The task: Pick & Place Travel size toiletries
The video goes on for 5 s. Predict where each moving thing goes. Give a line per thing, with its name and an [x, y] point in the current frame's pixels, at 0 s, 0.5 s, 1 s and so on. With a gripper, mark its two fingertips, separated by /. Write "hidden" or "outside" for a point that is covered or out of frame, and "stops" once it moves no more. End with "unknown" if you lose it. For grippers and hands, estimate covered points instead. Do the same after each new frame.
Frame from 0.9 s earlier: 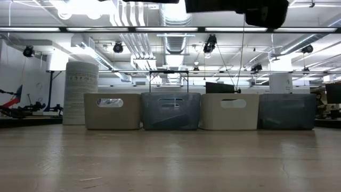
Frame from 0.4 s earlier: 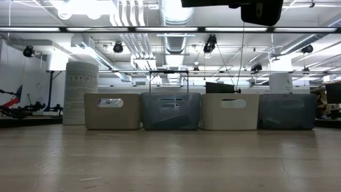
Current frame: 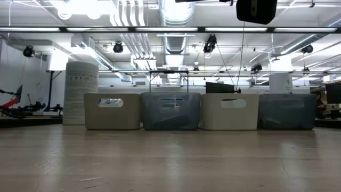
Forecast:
dark toiletry tube: [199, 0] [197, 2] [160, 45] [166, 76] [173, 94] hidden hidden hidden hidden hidden hidden
robot's left gripper: outside outside [153, 40]/[153, 41] [157, 71]/[157, 71] [167, 88]/[170, 87] [168, 73]/[178, 66] [161, 28]/[168, 5] outside outside [133, 8]/outside [112, 29]/[103, 14]
robot's right gripper: outside outside outside/[248, 13] outside/[254, 21] outside/[255, 22] outside/[266, 14] outside/[275, 6] outside outside outside/[248, 6] outside/[257, 23]

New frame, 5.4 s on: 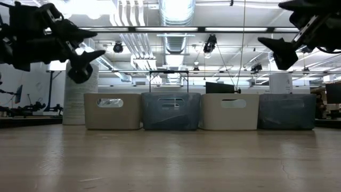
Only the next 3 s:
robot's left gripper: [104, 48]/[96, 31] [90, 46]/[79, 27] [65, 5]/outside [64, 6]/outside [65, 8]/outside stops
robot's right gripper: [278, 5]/[257, 37] [272, 31]/[261, 60] [279, 11]/[266, 39] [274, 3]/[262, 30] [274, 3]/[262, 30] [273, 36]/[260, 47] [272, 40]/[260, 56]

